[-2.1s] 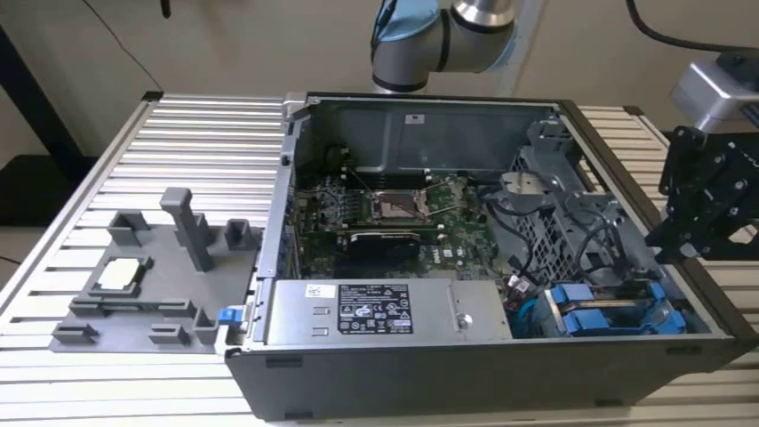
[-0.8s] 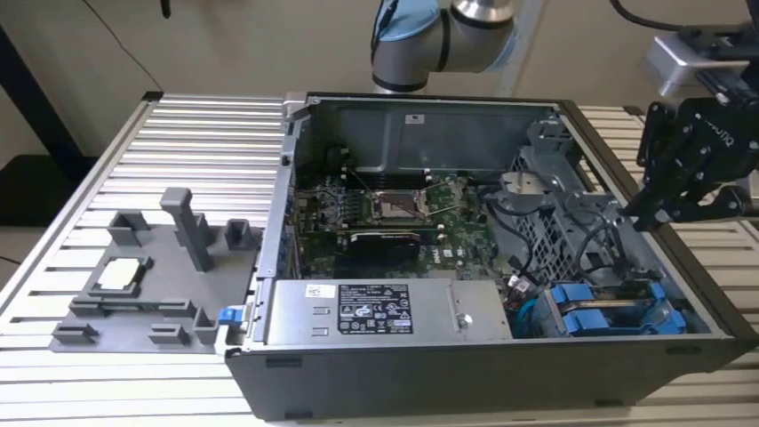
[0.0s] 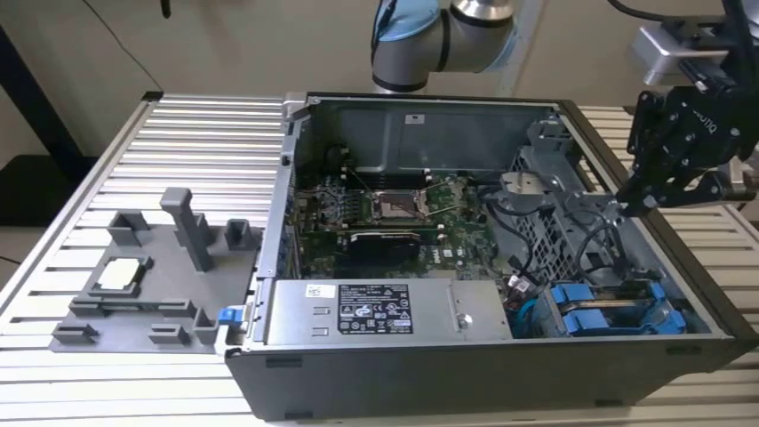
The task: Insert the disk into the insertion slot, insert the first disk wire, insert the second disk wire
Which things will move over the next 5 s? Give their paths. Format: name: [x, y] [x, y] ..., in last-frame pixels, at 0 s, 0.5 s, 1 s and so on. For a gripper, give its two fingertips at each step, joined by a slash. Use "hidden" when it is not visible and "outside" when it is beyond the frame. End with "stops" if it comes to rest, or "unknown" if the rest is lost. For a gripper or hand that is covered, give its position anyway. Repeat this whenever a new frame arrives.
gripper: [625, 198]/[633, 211] [618, 194]/[625, 207] [614, 194]/[622, 207] [608, 194]/[615, 207] [600, 192]/[607, 206] [588, 192]/[595, 206] [576, 193]/[583, 206] [566, 193]/[573, 206] [559, 194]/[566, 207] [556, 195]/[563, 209] [553, 198]/[560, 212]

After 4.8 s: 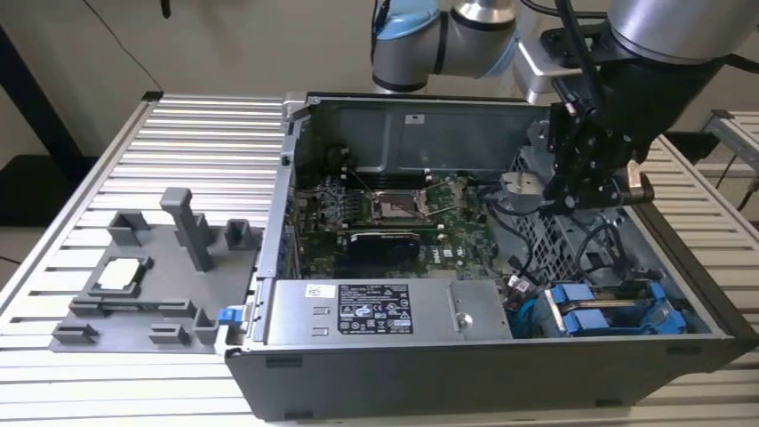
gripper: [554, 197]/[561, 210] [551, 199]/[558, 213] [546, 201]/[553, 214] [541, 202]/[548, 216] [539, 203]/[546, 217] [539, 203]/[546, 217] [540, 204]/[545, 216] stops

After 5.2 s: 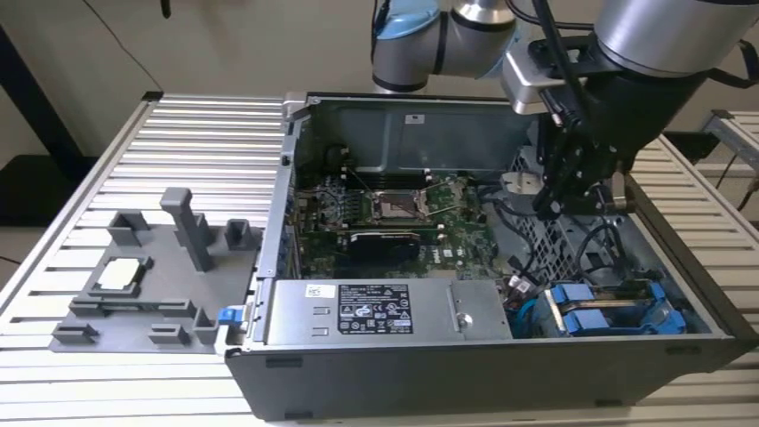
black disk cable: [523, 213] [527, 217] [531, 221] [536, 226] [542, 229] [548, 233] [553, 235] [556, 236] [560, 236] [563, 237] [566, 237]
gripper: [545, 210]/[547, 215] [549, 215]/[552, 220] [555, 222]/[558, 227] [563, 231]/[566, 236] [571, 240]/[574, 245] [580, 249]/[583, 254] [588, 255]/[591, 260] [596, 262]/[599, 268] [600, 265]/[603, 271] stops

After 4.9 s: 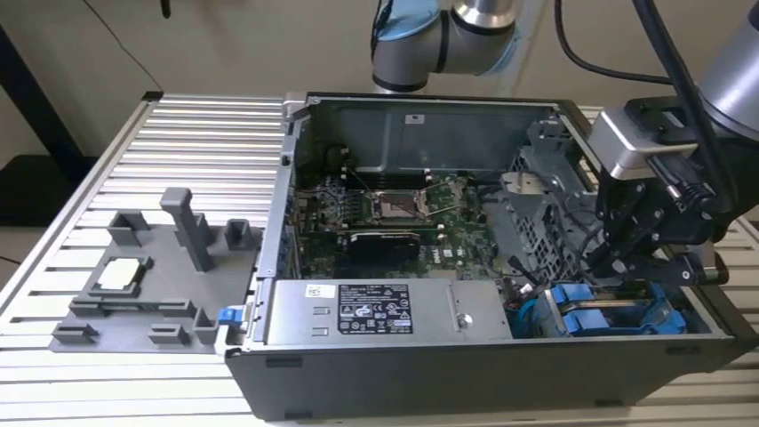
gripper: [601, 265]/[605, 270] [604, 267]/[607, 273] [606, 270]/[610, 276] [609, 272]/[612, 278] [610, 274]/[614, 280] [612, 275]/[616, 281] stops

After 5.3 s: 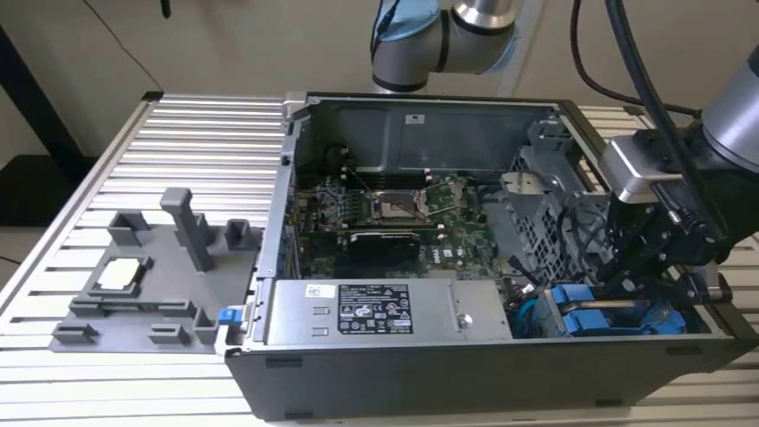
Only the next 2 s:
gripper: [611, 280]/[615, 287] [611, 276]/[618, 288] [618, 266]/[626, 279] [630, 252]/[638, 265] [634, 248]/[642, 261]

